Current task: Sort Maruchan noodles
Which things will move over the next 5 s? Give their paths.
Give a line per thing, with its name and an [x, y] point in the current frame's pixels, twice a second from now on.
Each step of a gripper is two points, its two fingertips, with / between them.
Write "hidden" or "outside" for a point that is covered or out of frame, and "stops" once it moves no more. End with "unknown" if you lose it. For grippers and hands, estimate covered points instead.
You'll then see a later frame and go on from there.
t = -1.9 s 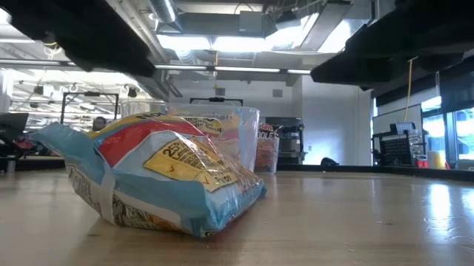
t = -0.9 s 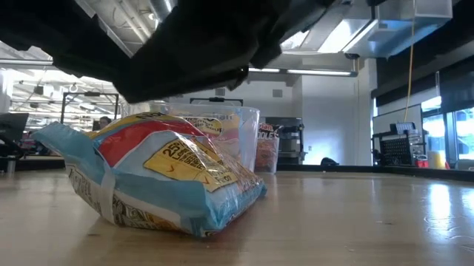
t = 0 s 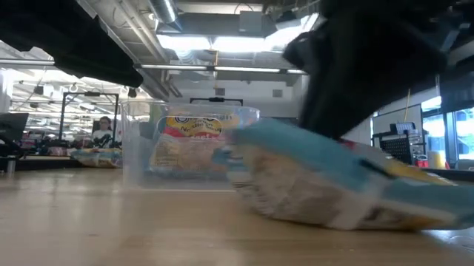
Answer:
blue and yellow Maruchan beef ramen packet: [350, 177] [355, 176] [361, 175] [363, 175] [368, 176] [372, 177] [380, 178] [398, 183] [411, 188] stops
robot's left gripper: [141, 80]/[130, 67] [147, 60]/[135, 35] [207, 52]/[191, 8] [340, 109]/[363, 83] [321, 153]/[341, 144] [308, 158]/[327, 155] [308, 158]/[327, 155] [308, 158]/[327, 154] [308, 157]/[326, 154] [307, 158]/[325, 155] [306, 159]/[323, 157]
robot's right gripper: [314, 150]/[308, 148] [357, 148]/[351, 145] [382, 101]/[375, 101] [372, 139]/[370, 138] [368, 148]/[365, 148] [432, 148]/[424, 150] [314, 160]/[314, 160] [450, 183]/[441, 185] [433, 98]/[424, 103] [376, 94]/[347, 125] [377, 127]/[335, 167]

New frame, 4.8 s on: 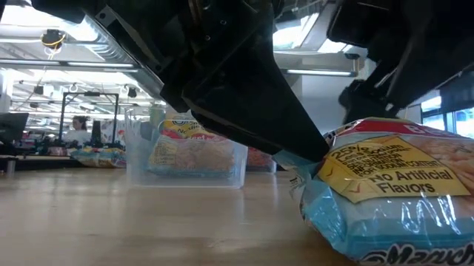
blue and yellow Maruchan beef ramen packet: [411, 188] [411, 189] [410, 182] [406, 173] [401, 174] [374, 176] [344, 147] [339, 145] [337, 144] stops
robot's left gripper: [306, 159]/[324, 157] [305, 160]/[323, 158] [305, 159]/[323, 157] [279, 128]/[290, 119] [166, 79]/[140, 64] [162, 97]/[138, 92] [183, 92]/[171, 88] [194, 86]/[188, 84] [203, 101]/[198, 96] [231, 113]/[243, 108] [263, 77]/[280, 65]
robot's right gripper: [386, 105]/[341, 149] [392, 157]/[346, 194] [391, 174]/[358, 197] [376, 177]/[361, 186] [374, 174]/[368, 179] [340, 128]/[339, 128] [328, 96]/[328, 97] stops

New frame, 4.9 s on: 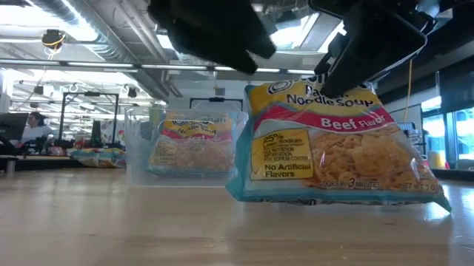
blue and yellow Maruchan beef ramen packet: [335, 143] [332, 143] [321, 134] [316, 136] [311, 137] [305, 139] [288, 112] [270, 86] [261, 77] [240, 44] [214, 43]
robot's left gripper: [257, 71]/[273, 57] [295, 110]/[311, 87] [300, 118]/[311, 102] [301, 121]/[304, 115] [301, 121]/[303, 117] [301, 120]/[303, 116] [292, 103]/[294, 98] [266, 59]/[266, 52] [264, 61]/[264, 56] [251, 24]/[251, 20] [217, 20]/[216, 17]
robot's right gripper: [325, 95]/[325, 95] [324, 95]/[324, 96] [316, 87]/[316, 87] [315, 78]/[312, 83] [374, 38]/[350, 61] [427, 29]/[394, 55] [463, 19]/[421, 48] [463, 71]/[427, 91] [454, 83]/[423, 102] [446, 85]/[417, 102] [446, 84]/[417, 102]

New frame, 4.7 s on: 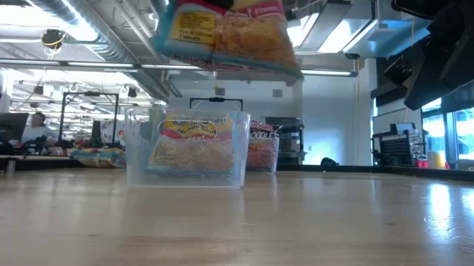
blue and yellow Maruchan beef ramen packet: [227, 21] [205, 59] [196, 93] [190, 99] [181, 102] [174, 113] [167, 125] [162, 127] [162, 122] [166, 113] [171, 105]
clear plastic bin: [187, 148] [187, 148] [196, 148] [195, 148] [184, 148] [175, 148] [167, 148] [161, 147] [158, 147] [161, 147] [164, 147]
blue and yellow Maruchan beef ramen packet: [191, 146] [191, 146] [196, 146] [194, 146] [187, 146] [180, 147] [172, 147] [168, 147] [167, 147] [170, 147] [173, 147]
robot's left gripper: [233, 9]/[233, 5] [214, 33]/[212, 32] [200, 90]/[198, 92] [188, 87]/[186, 89] [176, 79]/[173, 80] [172, 96]/[169, 97] [171, 115]/[168, 117] [172, 115]/[169, 116] [170, 104]/[167, 105] [171, 86]/[168, 87] [181, 90]/[179, 91]
robot's right gripper: [446, 85]/[417, 102] [446, 85]/[416, 102] [445, 85]/[415, 102] [445, 85]/[415, 101] [440, 86]/[412, 102] [438, 87]/[410, 103] [435, 87]/[408, 103] [432, 87]/[406, 102] [410, 88]/[390, 101] stops

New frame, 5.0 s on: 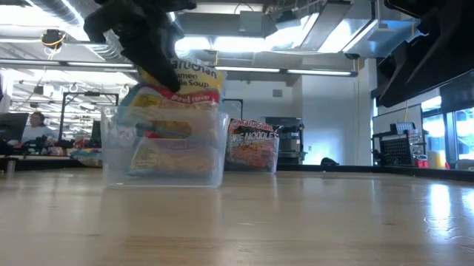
blue and yellow Maruchan beef ramen packet: [171, 105] [171, 122] [166, 138] stops
blue and yellow Maruchan beef ramen packet: [104, 157] [104, 157] [104, 157] [104, 157] [104, 157] [104, 157] [104, 156] [102, 156] [91, 156] [79, 157] [64, 158]
robot's left gripper: [181, 90]/[179, 91] [184, 111]/[182, 113] [179, 120]/[175, 121] [158, 77]/[154, 74] [124, 82]/[132, 86] [114, 110]/[124, 115] [123, 137]/[133, 140] [117, 155]/[122, 158] [105, 152]/[110, 156] [96, 155]/[100, 159] [83, 150]/[86, 154]
robot's right gripper: [410, 89]/[389, 101] [410, 89]/[389, 101] [410, 89]/[389, 101] [409, 89]/[390, 101] [387, 89]/[373, 98] [369, 89]/[358, 94] [321, 108]/[318, 107] [314, 113]/[313, 111] [322, 115]/[318, 116] [328, 113]/[322, 117] [332, 113]/[326, 118]

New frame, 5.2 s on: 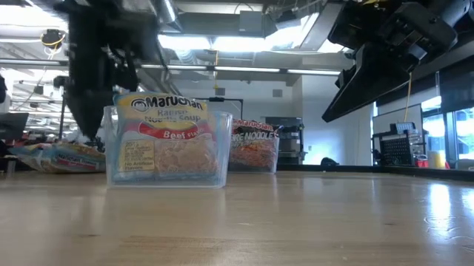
blue and yellow Maruchan beef ramen packet: [166, 138] [166, 138] [166, 138] [166, 138] [166, 138] [182, 138] [192, 138] [193, 138] [193, 138] [193, 138] hidden
clear plastic bin: [167, 148] [167, 148] [167, 148] [167, 148] [167, 148] [192, 148] [204, 149] [206, 149] [206, 149] [206, 149] hidden
blue and yellow Maruchan beef ramen packet: [59, 158] [54, 159] [40, 159] [15, 159] [39, 161] [138, 169] [191, 173] [198, 174] [240, 179] [268, 171] [270, 127]
robot's left gripper: [86, 136]/[90, 139] [73, 140]/[77, 143] [37, 152]/[38, 155] outside outside [155, 156]/[145, 156] [163, 104]/[154, 99] [78, 150]/[50, 151] [125, 227]/[108, 241] [182, 201]/[170, 212] [193, 188]/[182, 198]
robot's right gripper: [332, 113]/[326, 118] [332, 113]/[326, 119] [332, 113]/[326, 119] [335, 113]/[328, 119] [344, 109]/[335, 118] [346, 74]/[332, 92] [339, 76]/[329, 129] [310, 135]/[329, 200] [281, 149]/[305, 217] [254, 112]/[271, 185] [268, 1]/[258, 128]

